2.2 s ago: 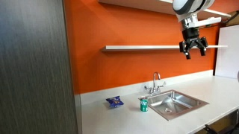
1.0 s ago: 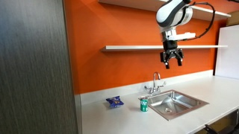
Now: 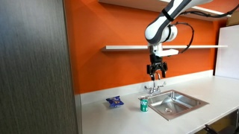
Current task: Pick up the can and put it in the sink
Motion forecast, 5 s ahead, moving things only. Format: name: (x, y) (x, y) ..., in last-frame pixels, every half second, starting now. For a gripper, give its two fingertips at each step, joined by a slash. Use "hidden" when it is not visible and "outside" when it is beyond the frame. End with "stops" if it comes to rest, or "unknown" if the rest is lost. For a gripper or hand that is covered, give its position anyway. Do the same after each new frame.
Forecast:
gripper: (163, 77)/(154, 80) (161, 84)/(152, 87) (159, 90)/(150, 93) (157, 93)/(149, 97) (154, 95)/(146, 99) (152, 97)/(143, 100) (150, 98)/(142, 101) (149, 98)/(141, 102) (148, 99)/(141, 102) (148, 99)/(140, 102) (147, 100)/(141, 103)

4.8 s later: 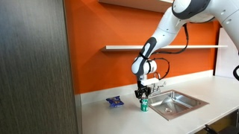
green soda can: (145, 104) (144, 103) (144, 99) (147, 95) (155, 94) (163, 96) (166, 98) (168, 102) (168, 105) (167, 107) (167, 109)
gripper: (147, 100)/(142, 103) (147, 100)/(142, 102) (147, 96)/(141, 98) (149, 92)/(144, 94) (158, 91)/(152, 93) (167, 93)/(161, 94) (172, 96)/(165, 97) (172, 99)/(165, 100) (171, 102)/(164, 103) (170, 106)/(164, 106) (170, 107)/(164, 108)

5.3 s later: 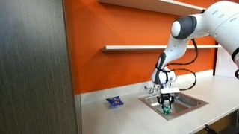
gripper: (170, 108)/(163, 109) (170, 108)/(164, 109) (171, 109)/(164, 110) (171, 110)/(165, 110) (172, 109)/(164, 110) (172, 108)/(163, 109) (171, 103)/(162, 104) (172, 101)/(162, 102) (175, 103)/(165, 103) (175, 102)/(164, 103) (170, 99)/(160, 102)

